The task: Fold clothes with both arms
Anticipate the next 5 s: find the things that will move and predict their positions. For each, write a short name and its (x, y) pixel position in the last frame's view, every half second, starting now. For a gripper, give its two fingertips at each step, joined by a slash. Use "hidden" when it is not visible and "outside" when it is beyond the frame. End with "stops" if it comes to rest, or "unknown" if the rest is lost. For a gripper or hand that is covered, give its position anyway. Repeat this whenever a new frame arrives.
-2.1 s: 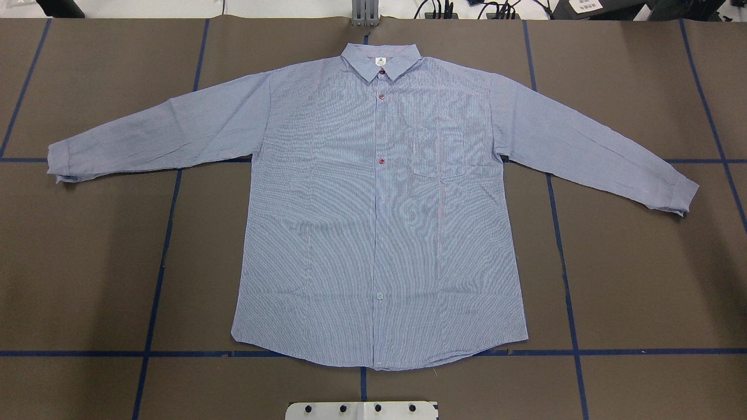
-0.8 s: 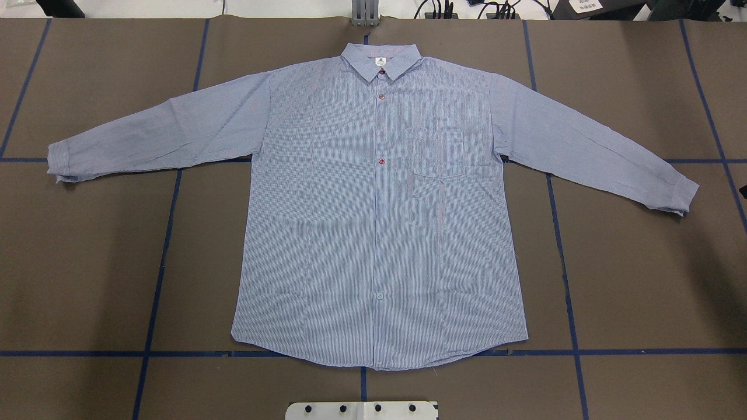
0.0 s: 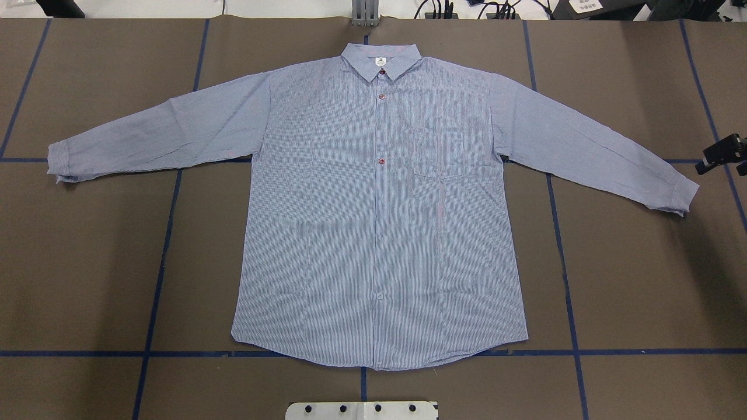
light blue striped shirt: (376, 198) (376, 198) (376, 198) (376, 198) (376, 198) (376, 198) (375, 198) (372, 198) (364, 200) (357, 201) (352, 203)
robot's right gripper: (698, 172)/(737, 173) (655, 184)/(694, 197) (655, 191)/(690, 208) (659, 196)/(693, 214) (657, 199)/(689, 216) (661, 204)/(681, 215) (665, 205)/(667, 206) (638, 176)/(640, 177) (541, 137)/(543, 138) (434, 119)/(437, 120) (364, 119)/(366, 120)

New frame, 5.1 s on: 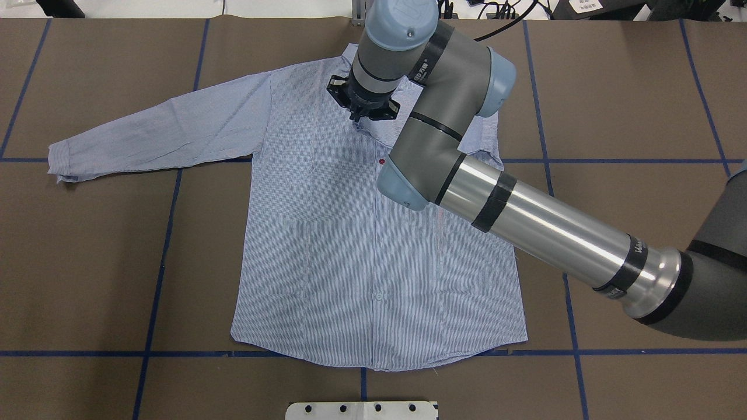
robot's left gripper: outside outside outside outside outside outside/(22, 141) (29, 167)/(60, 160) (36, 175)/(63, 168) (46, 173)/(69, 168) (57, 170)/(67, 168) (92, 134)/(93, 134)
robot's right gripper: (356, 117)/(358, 118) (332, 117)/(334, 118) (320, 119)/(331, 124) (283, 106)/(323, 125) (300, 112)/(341, 134) (327, 114)/(367, 136) (340, 112)/(380, 134) (346, 115)/(385, 136) stops

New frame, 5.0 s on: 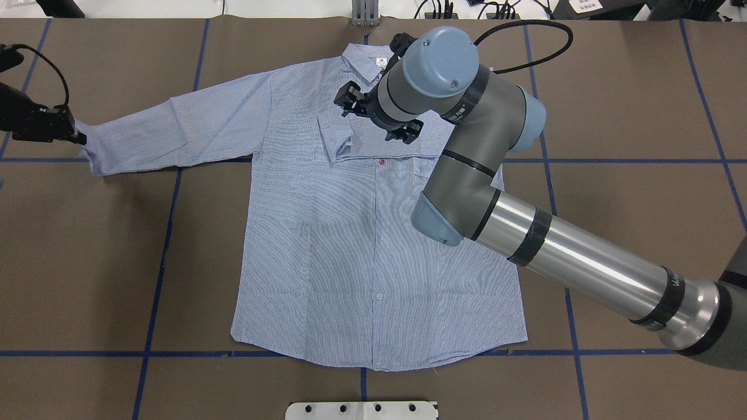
light blue striped shirt: (354, 203) (361, 205) (373, 210) (380, 215) stops
robot's left gripper: (88, 139)/(88, 139) (167, 88)/(167, 88) (302, 91)/(303, 91) (408, 104)/(408, 103) (426, 123)/(426, 122) (424, 137)/(441, 120) (367, 162)/(404, 125) (294, 164)/(331, 137) (281, 150)/(318, 122) (277, 144)/(314, 115) (274, 144)/(311, 115)
robot's right gripper: (348, 113)/(387, 135) (410, 104)/(448, 126) (510, 94)/(549, 113) (549, 97)/(588, 114) (549, 97)/(588, 114) (549, 98)/(588, 116) (504, 127)/(543, 147) (468, 213)/(504, 239) (482, 286)/(516, 317) (501, 312)/(534, 341) (505, 315)/(534, 341)

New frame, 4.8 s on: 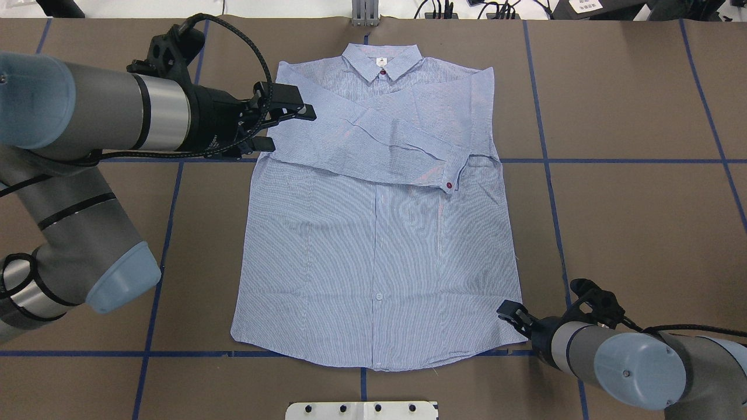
robot's left gripper: (275, 144)/(312, 115) (273, 143)/(310, 114) (269, 143)/(306, 114) (243, 176)/(280, 150) (196, 266)/(233, 244) (207, 318)/(243, 301) (221, 325)/(253, 310) (220, 328)/(251, 314) (221, 334)/(250, 322) (225, 336)/(249, 326) (237, 333)/(238, 332)
robot's right gripper: (503, 314)/(534, 342) (508, 318)/(530, 337) (515, 328)/(518, 330) (514, 335)/(514, 335) (514, 340)/(514, 341) stops

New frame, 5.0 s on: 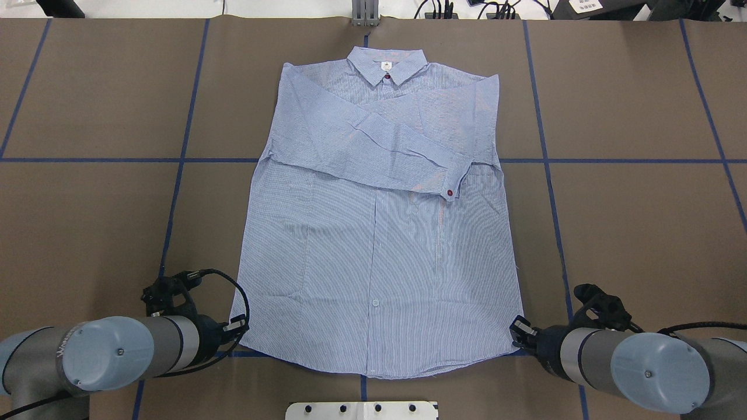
light blue striped shirt: (378, 222) (378, 231) (379, 244) (377, 234) (376, 198) (375, 164) (375, 154) (375, 149) stops
robot's left gripper: (237, 332)/(238, 332) (237, 347)/(238, 347) (245, 374)/(246, 374) (242, 345)/(243, 344) (239, 236)/(240, 236) (235, 156)/(235, 155) (240, 112)/(241, 111) (249, 96)/(249, 95) (251, 92)/(252, 91) (249, 89)/(255, 85) (236, 76)/(246, 68)
robot's right gripper: (517, 340)/(518, 341) (519, 340)/(520, 341) (531, 340)/(532, 340) (517, 297)/(517, 297) (501, 210)/(502, 211) (518, 146)/(518, 146) (509, 101)/(510, 102) (499, 88)/(499, 89) (491, 88)/(491, 89) (482, 85)/(488, 89) (475, 76)/(499, 96)

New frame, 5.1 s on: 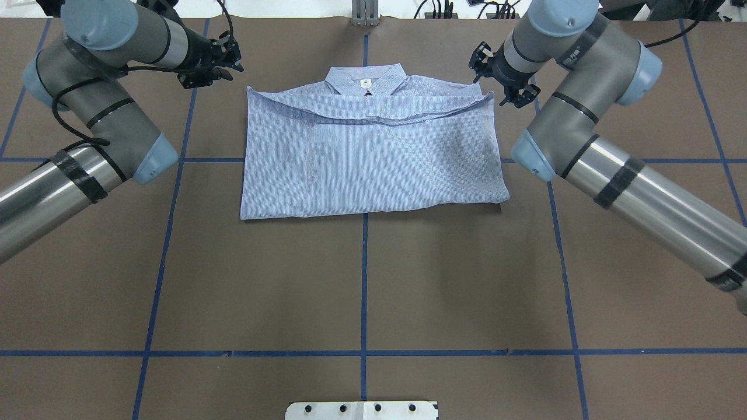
light blue striped shirt: (372, 146) (372, 146) (372, 146) (372, 146) (372, 146) (372, 146) (370, 148) (393, 185) (422, 258) (430, 282) (431, 286)
robot's left gripper: (232, 77)/(242, 69) (225, 78)/(235, 70) (223, 79)/(233, 71) (219, 82)/(229, 74) (220, 82)/(229, 74) (220, 82)/(229, 74) (217, 83)/(227, 75) (221, 81)/(231, 73) (222, 84)/(232, 76) (231, 96)/(242, 86) (247, 163)/(260, 150)
robot's right gripper: (477, 83)/(501, 104) (481, 139)/(507, 162) (481, 170)/(506, 196) (482, 185)/(504, 211) (486, 191)/(507, 215) (492, 201)/(497, 207) (492, 204)/(492, 205) (498, 275)/(499, 276) (500, 402)/(500, 402) outside (484, 341)/(531, 377)

